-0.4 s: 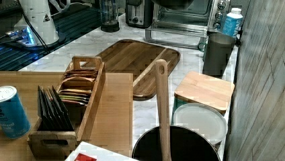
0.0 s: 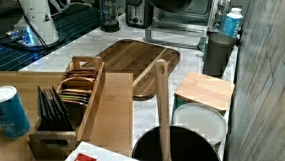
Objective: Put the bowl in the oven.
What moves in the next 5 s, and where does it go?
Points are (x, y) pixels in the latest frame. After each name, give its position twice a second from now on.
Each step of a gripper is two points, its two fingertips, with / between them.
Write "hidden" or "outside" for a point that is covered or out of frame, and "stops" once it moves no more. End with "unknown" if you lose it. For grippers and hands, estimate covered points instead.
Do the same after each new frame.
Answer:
black bowl: (171, 2) (172, 5) (174, 9) (175, 12) (178, 12) (181, 12) (182, 12) (182, 11) (184, 8) stops
robot gripper: outside outside outside (176, 16)/(178, 12) (180, 17)/(181, 12) (184, 17)/(185, 13) (184, 18)/(186, 14) (182, 18)/(185, 13) (183, 16)/(185, 11) (183, 14)/(185, 9) (186, 15)/(184, 10)

